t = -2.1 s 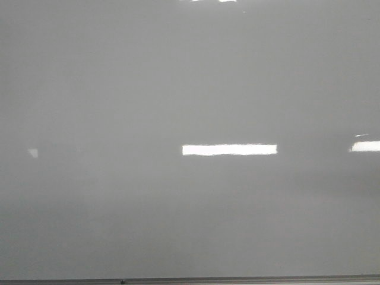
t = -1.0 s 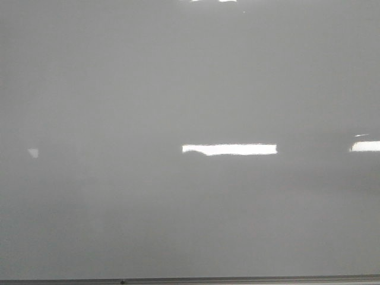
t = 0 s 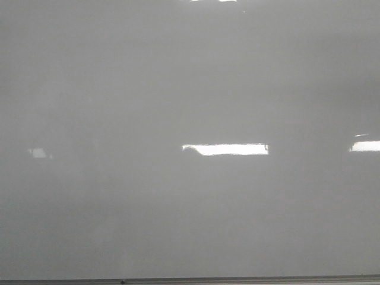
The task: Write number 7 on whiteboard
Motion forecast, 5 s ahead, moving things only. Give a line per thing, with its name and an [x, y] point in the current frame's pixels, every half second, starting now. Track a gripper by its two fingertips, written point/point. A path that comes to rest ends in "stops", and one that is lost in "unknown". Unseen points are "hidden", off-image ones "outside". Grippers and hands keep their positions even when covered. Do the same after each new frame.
whiteboard marker with taped red magnet: hidden hidden hidden hidden hidden hidden hidden [1, 16] [109, 45] [188, 62] [190, 60]
left gripper: outside outside outside outside outside outside outside outside [87, 90]/[89, 82] [149, 121]/[153, 111] [150, 116]/[154, 105]
right gripper: outside outside outside outside outside outside outside outside outside [309, 75]/[280, 43] [235, 77]/[225, 52]

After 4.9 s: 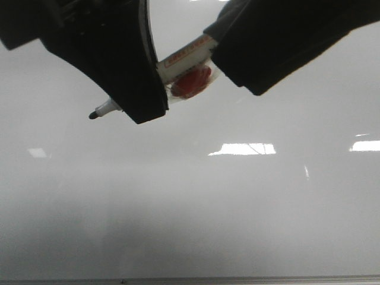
whiteboard marker with taped red magnet: [189, 60] [194, 60] [199, 59] [234, 36] [270, 13] [257, 20] [266, 30] [283, 42] [290, 56] [298, 71] [299, 72]
left gripper: [151, 118]/[155, 108] [143, 101]/[147, 91] [134, 85]/[140, 75] outside outside outside outside outside outside [197, 74]/[205, 59] [244, 121]/[244, 104]
right gripper: [235, 78]/[224, 53] [240, 66]/[229, 46] [245, 54]/[234, 38] [278, 31]/[268, 21] [310, 8]/[303, 3] [281, 18]/[276, 10] [286, 32]/[281, 21] [316, 45]/[308, 30] [343, 59]/[331, 40] [369, 73]/[354, 49] [373, 75]/[357, 49]

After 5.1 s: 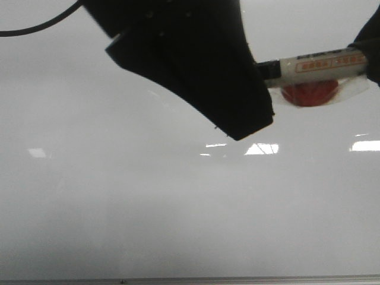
whiteboard marker with taped red magnet: [299, 72] [300, 75] [212, 43] [83, 1] hidden hidden hidden hidden hidden hidden hidden
left gripper: [254, 131]/[252, 113] [249, 115]/[248, 103] [169, 73]/[158, 65] [47, 13]/[27, 8] outside outside outside outside outside outside outside

